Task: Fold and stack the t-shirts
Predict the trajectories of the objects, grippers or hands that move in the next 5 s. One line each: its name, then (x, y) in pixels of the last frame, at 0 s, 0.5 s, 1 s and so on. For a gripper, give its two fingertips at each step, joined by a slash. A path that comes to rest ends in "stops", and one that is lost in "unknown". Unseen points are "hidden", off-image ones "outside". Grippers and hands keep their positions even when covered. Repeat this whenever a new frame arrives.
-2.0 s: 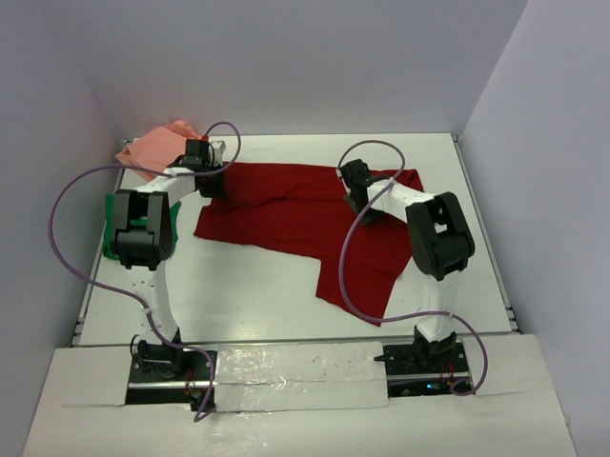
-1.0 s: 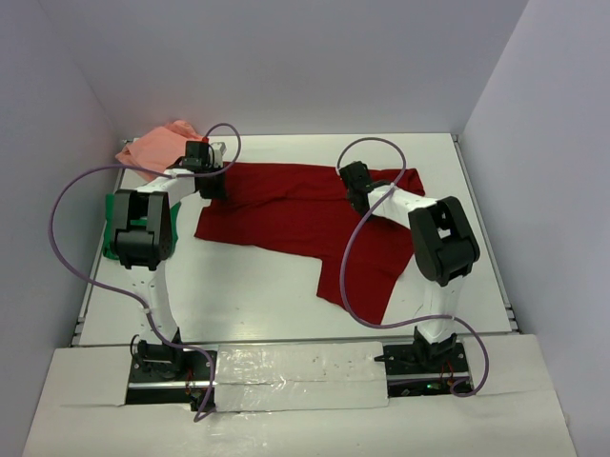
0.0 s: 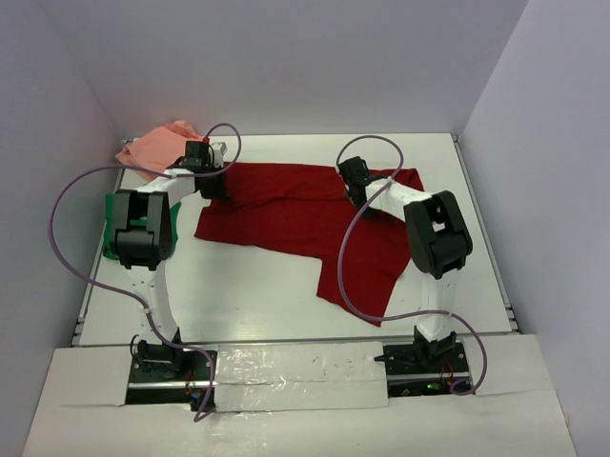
robot's right gripper: (372, 213)/(377, 210) (376, 213)/(376, 213) (372, 212)/(372, 212) (355, 214)/(355, 214) (339, 223)/(356, 213) (378, 203)/(378, 203) (384, 212)/(384, 212) (391, 204)/(404, 200) (397, 198)/(410, 194) (400, 191)/(409, 189) (398, 190)/(398, 190)

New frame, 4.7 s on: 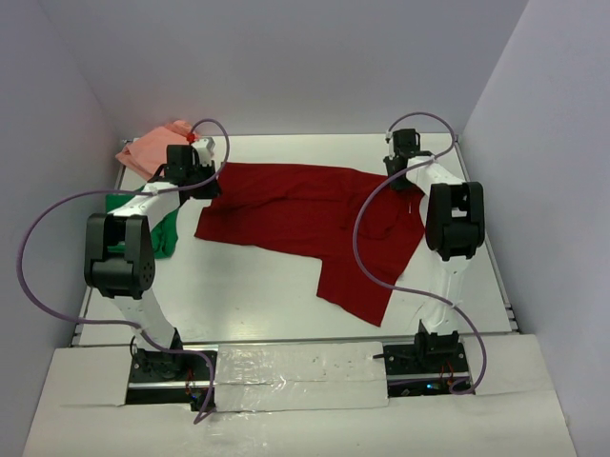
robot's left gripper: (221, 192)/(221, 192) (221, 192)/(221, 192) (221, 192)/(221, 192) (221, 193)/(221, 193) (229, 196)/(229, 196) (252, 194)/(252, 194) (251, 186)/(251, 186) (247, 179)/(247, 179) (246, 180)/(246, 180) stops
robot's right gripper: (397, 188)/(403, 187) (398, 190)/(398, 190) (407, 192)/(407, 192) (417, 191)/(417, 191) (399, 189)/(399, 189) (376, 205)/(376, 205) (373, 210)/(373, 210) (377, 205)/(377, 205) (388, 220)/(388, 220) (409, 198)/(409, 198) (409, 193)/(409, 193)

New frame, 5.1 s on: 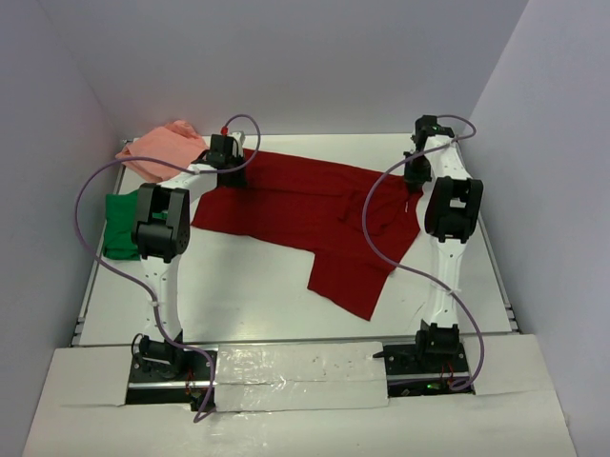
red t-shirt: (321, 216) (321, 216) (321, 216) (321, 216) (321, 216) (325, 211) (330, 207) stops
robot's left gripper: (245, 184)/(245, 184) (245, 183)/(245, 183) (243, 183)/(243, 183) (241, 185)/(241, 185) (241, 185)/(241, 185) (239, 186)/(239, 186) (236, 180)/(236, 180) (234, 183)/(234, 183) (224, 188)/(224, 188) (199, 238)/(199, 238) (195, 236)/(204, 236)
robot's right gripper: (409, 192)/(409, 192) (418, 172)/(418, 172) (417, 174)/(417, 174) (392, 178)/(392, 178) (388, 219)/(388, 219) (392, 214)/(392, 214) (412, 186)/(412, 186) (416, 185)/(416, 185) (402, 190)/(413, 189) (399, 227)/(414, 225) (397, 235)/(413, 233)

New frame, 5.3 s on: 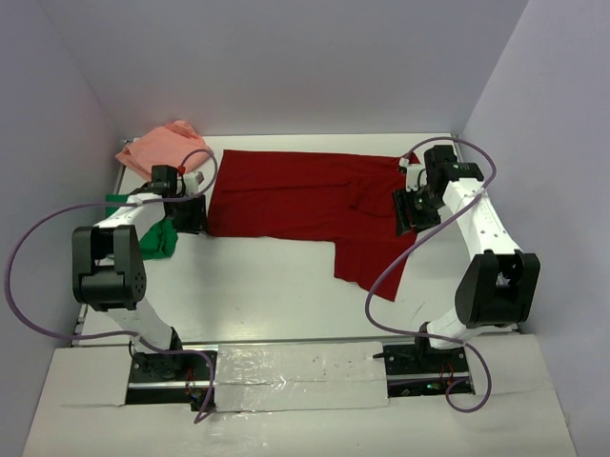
red t-shirt: (332, 207) (332, 207) (332, 207) (332, 207) (332, 207) (332, 207) (332, 207) (332, 206) (330, 203) (325, 194) (323, 187)
robot's left gripper: (199, 232)/(209, 232) (205, 237)/(214, 236) (209, 232)/(211, 232) (210, 232)/(210, 232) (210, 232)/(210, 232) (210, 232)/(210, 232) (210, 232)/(210, 232) (211, 232)/(211, 232) (210, 225)/(210, 225) (205, 191)/(205, 191) (207, 177)/(207, 177)
robot's right gripper: (397, 235)/(412, 232) (397, 237)/(413, 235) (393, 243)/(408, 240) (405, 282)/(418, 276) (397, 296)/(409, 287) (392, 298)/(401, 286) (388, 299)/(396, 286) (387, 295)/(387, 295) (394, 275)/(394, 275) (421, 219)/(421, 219) (413, 183)/(413, 183)

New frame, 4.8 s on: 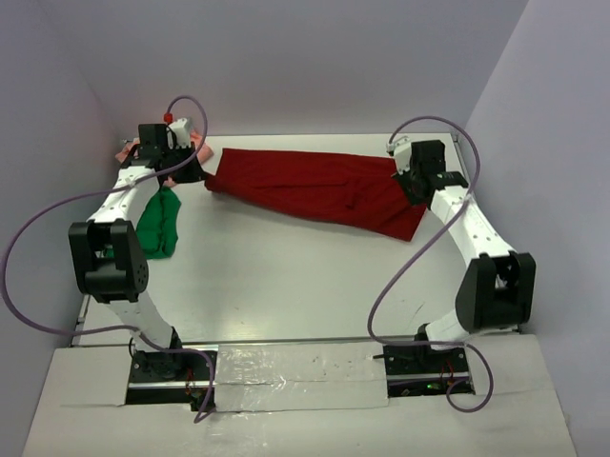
robot's left gripper: (206, 176)/(206, 176) (208, 171)/(208, 171) (208, 168)/(217, 167) (200, 183)/(218, 181) (203, 177)/(222, 176) (227, 191)/(233, 191) (238, 152)/(238, 152) (245, 170)/(245, 170) (244, 179)/(244, 179) (242, 188)/(242, 188) (244, 218)/(244, 218)
robot's right gripper: (415, 195)/(415, 195) (418, 169)/(418, 169) (419, 163)/(428, 160) (401, 180)/(423, 172) (373, 197)/(394, 187) (378, 211)/(378, 211) (379, 213)/(379, 213) (385, 187)/(385, 187) (382, 193)/(382, 193) (403, 191)/(403, 191) (402, 190)/(402, 190)

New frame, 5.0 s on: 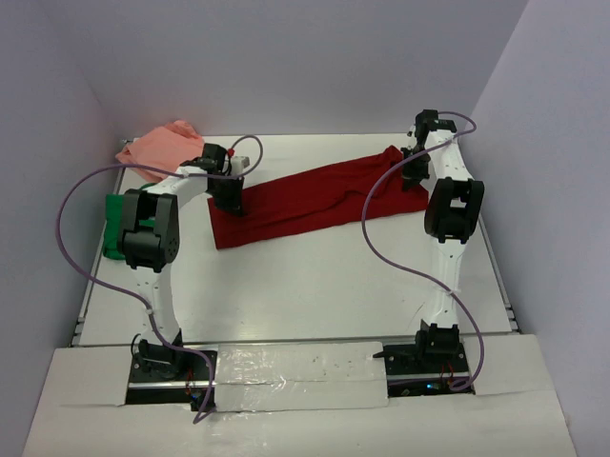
red t-shirt: (320, 197) (335, 220) stops
robot's left gripper: (243, 215)/(243, 215) (291, 274)/(291, 274) (320, 293)/(320, 293) (299, 229)/(299, 229) (261, 196)/(269, 201) (259, 192)/(267, 196) (252, 189)/(260, 193) (252, 191)/(260, 195) (250, 189)/(258, 193) stops
robot's right gripper: (403, 190)/(403, 190) (399, 188)/(399, 188) (403, 175)/(403, 175) (390, 191)/(394, 191) (383, 197)/(383, 197) (386, 184)/(403, 182) (388, 191)/(402, 194) (383, 192)/(394, 194) (386, 192)/(397, 194) (385, 189)/(393, 191) (388, 190)/(389, 190)

